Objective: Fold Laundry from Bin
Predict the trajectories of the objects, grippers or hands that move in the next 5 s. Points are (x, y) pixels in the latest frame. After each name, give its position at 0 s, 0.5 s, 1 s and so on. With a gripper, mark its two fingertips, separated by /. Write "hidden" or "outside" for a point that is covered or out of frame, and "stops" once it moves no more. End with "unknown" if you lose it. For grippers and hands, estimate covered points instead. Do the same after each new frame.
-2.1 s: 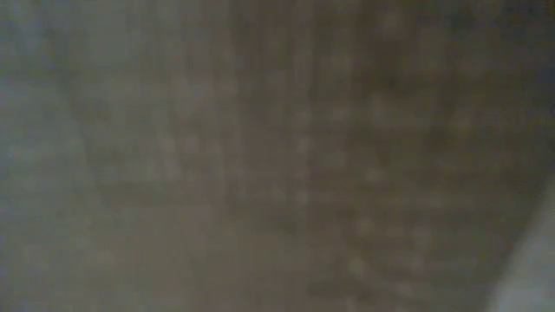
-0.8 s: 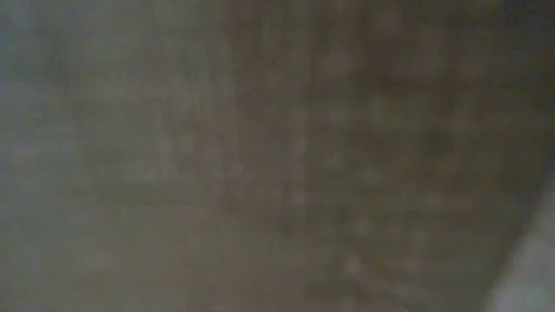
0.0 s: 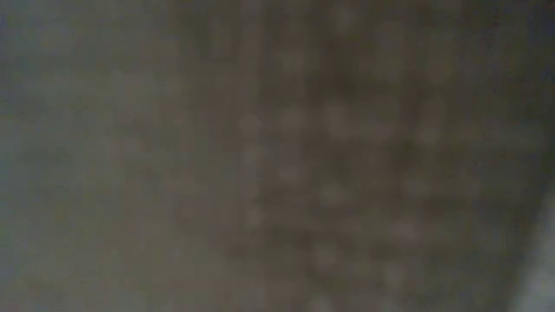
robot's left gripper: (257, 123)/(262, 114) (260, 191)/(268, 179) (279, 188)/(286, 176) (324, 140)/(328, 126) (305, 206)/(310, 194) (269, 228)/(274, 215) (264, 224)/(271, 210) (243, 152)/(244, 148) (226, 94)/(226, 91) (183, 83)/(184, 79) (157, 78)/(156, 73)
robot's right gripper: (351, 169)/(351, 169) (346, 192)/(346, 193) (340, 124)/(343, 128) (369, 122)/(369, 122) (358, 170)/(358, 170) (320, 207)/(320, 207) (256, 152)/(256, 152) (270, 142)/(270, 142) (265, 141)/(265, 141) (258, 136)/(258, 136) (247, 108)/(247, 109)

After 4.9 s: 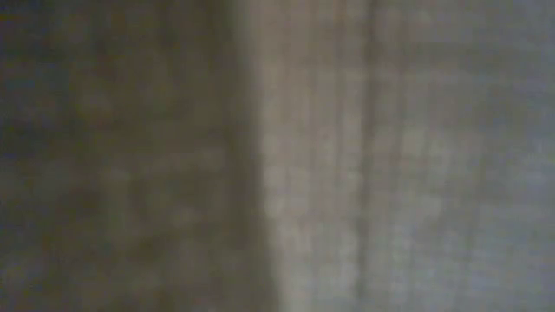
robot's left gripper: (163, 79)/(162, 75) (151, 86)/(151, 81) (186, 106)/(187, 95) (208, 116)/(211, 103) (204, 173)/(210, 163) (190, 196)/(197, 185) (204, 179)/(212, 166) (208, 153)/(214, 138) (220, 108)/(224, 92) (221, 104)/(225, 87) (223, 113)/(228, 98)
robot's right gripper: (243, 113)/(244, 113) (290, 111)/(290, 111) (304, 101)/(307, 104) (301, 135)/(302, 136) (325, 192)/(325, 192) (359, 164)/(360, 164) (354, 197)/(355, 197) (353, 167)/(353, 168) (306, 144)/(307, 144) (314, 194)/(314, 194) (319, 153)/(320, 154)

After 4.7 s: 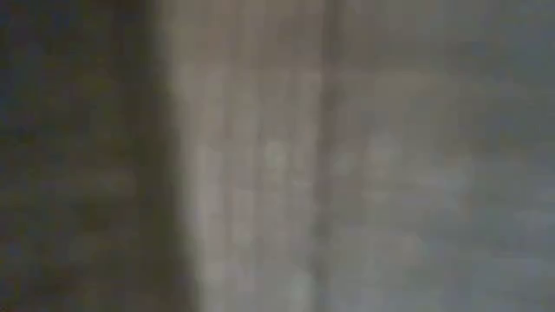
robot's left gripper: (219, 114)/(225, 93) (227, 109)/(232, 94) (234, 100)/(238, 77) (231, 117)/(233, 98) (223, 163)/(227, 147) (222, 144)/(226, 128) (218, 149)/(223, 132) (220, 136)/(224, 118) (225, 109)/(228, 92) (228, 116)/(231, 100) (194, 167)/(201, 157)
robot's right gripper: (327, 197)/(327, 197) (309, 138)/(309, 138) (289, 136)/(289, 136) (318, 175)/(318, 175) (306, 170)/(306, 170) (293, 207)/(293, 207) (253, 155)/(253, 155) (298, 152)/(298, 152) (324, 204)/(324, 204) (253, 192)/(253, 192) (222, 113)/(222, 113)

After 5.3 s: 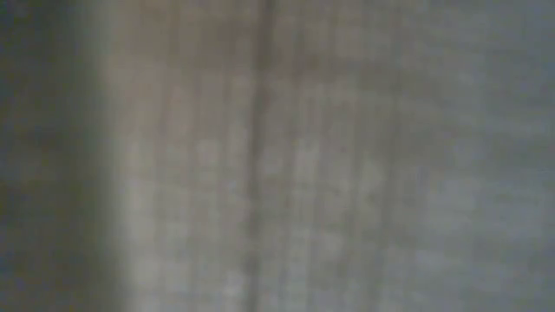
white cloth: (277, 156) (277, 156) (265, 137) (255, 133) (283, 153) (330, 210) (307, 211) (302, 213) (299, 217) (291, 221) (278, 219)
robot's left gripper: (212, 168)/(216, 157) (194, 216)/(202, 207) (164, 202)/(173, 197) (151, 199)/(157, 195) (144, 201)/(151, 197) (121, 206)/(132, 199) (47, 196)/(64, 183) (137, 136)/(148, 124) (52, 215)/(63, 214) (8, 206)/(15, 207) (10, 206)/(17, 207)
robot's right gripper: (243, 122)/(243, 122) (257, 129)/(257, 129) (262, 131)/(262, 132) (236, 180)/(237, 180) (362, 214)/(362, 214) (355, 162)/(355, 162) (347, 154)/(347, 154) (347, 150)/(347, 150) (339, 139)/(339, 139) (433, 185)/(433, 185) (394, 225)/(394, 225)

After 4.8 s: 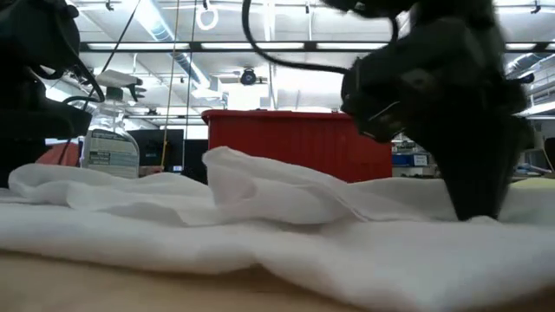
white cloth: (286, 224) (266, 213) (246, 202) (236, 197) (233, 195) (232, 195) (235, 197) (236, 198) (238, 198) (246, 193) (246, 196)
robot's left gripper: (9, 206)/(15, 207) (16, 205)/(26, 206) (11, 207)/(28, 206) (57, 194)/(73, 190) (150, 146)/(161, 138) (204, 132)/(213, 122) (175, 178)/(182, 172) (138, 198)/(144, 195) (138, 198)/(145, 195) (128, 199)/(131, 198) (121, 200)/(124, 198)
robot's right gripper: (470, 253)/(470, 253) (364, 210)/(364, 210) (389, 167)/(389, 167) (431, 163)/(431, 163) (417, 161)/(417, 161) (363, 130)/(363, 130) (327, 130)/(328, 133) (323, 170)/(327, 175) (338, 186)/(339, 185) (402, 158)/(402, 158) (451, 143)/(451, 148)

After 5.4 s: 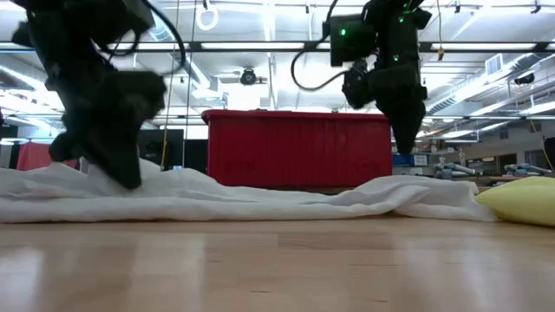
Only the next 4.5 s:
white cloth: (239, 198) (239, 198) (239, 199) (247, 198) (250, 197) (249, 197) (247, 197) stops
robot's left gripper: (131, 192)/(135, 190) (159, 136)/(162, 132) (174, 162)/(177, 159) (178, 162)/(181, 158) (149, 205)/(151, 203) (133, 214)/(134, 213) (132, 215)/(134, 214) (138, 214)/(142, 213) (125, 218)/(129, 217) (126, 218)/(130, 217)
robot's right gripper: (407, 153)/(410, 156) (395, 155)/(400, 158) (395, 189)/(401, 191) (392, 210)/(395, 213) (396, 154)/(399, 168) (386, 179)/(389, 185) (437, 205)/(441, 202) (439, 197)/(440, 196) (436, 181)/(441, 182) (434, 194)/(457, 204)

